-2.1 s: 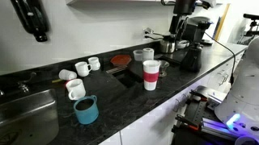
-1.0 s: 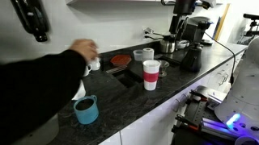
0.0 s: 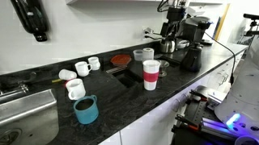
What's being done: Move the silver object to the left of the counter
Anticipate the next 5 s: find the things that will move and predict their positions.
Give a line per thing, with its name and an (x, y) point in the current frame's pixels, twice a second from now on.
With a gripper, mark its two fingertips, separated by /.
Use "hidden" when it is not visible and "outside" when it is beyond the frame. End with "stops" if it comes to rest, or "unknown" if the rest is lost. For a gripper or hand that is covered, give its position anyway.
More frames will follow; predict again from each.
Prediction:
gripper: (171, 40)/(163, 43) (171, 40)/(163, 44) (171, 41)/(163, 45) (178, 49)/(168, 51) (179, 54)/(168, 55) (179, 56)/(168, 57) (177, 62)/(166, 61) (175, 64)/(164, 62) (173, 66)/(162, 61) (174, 70)/(163, 66) (170, 70)/(165, 67)

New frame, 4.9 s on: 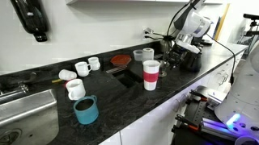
silver pour-over coffee dripper: (161, 68) (159, 68) (158, 67) (158, 64) (157, 61) (152, 53) (144, 45) (136, 42) (128, 47) (129, 69) (131, 78)
gripper: (171, 70)/(165, 67) (165, 67)/(164, 67) (164, 66)/(163, 66) (162, 62)/(162, 62) (162, 59)/(161, 59) (157, 52)/(156, 52) (150, 43)/(149, 42) (141, 35)/(140, 35) (136, 42)/(135, 42) (134, 66)/(134, 65) (137, 84)/(137, 84)

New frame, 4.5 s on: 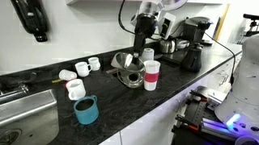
silver pour-over coffee dripper: (129, 69) (130, 77) (132, 86) (133, 92) (134, 91) (136, 90) (131, 93) (130, 97) (128, 100) (123, 99) (123, 99)
gripper: (134, 64)/(134, 64) (137, 83)/(137, 83) (137, 86)/(137, 86) (137, 86)/(137, 86) (139, 86)/(139, 86) (138, 82)/(139, 81) (132, 87)/(132, 87) (131, 91)/(131, 90) (129, 94)/(129, 93) (125, 91)/(125, 91) (124, 91)/(124, 91)

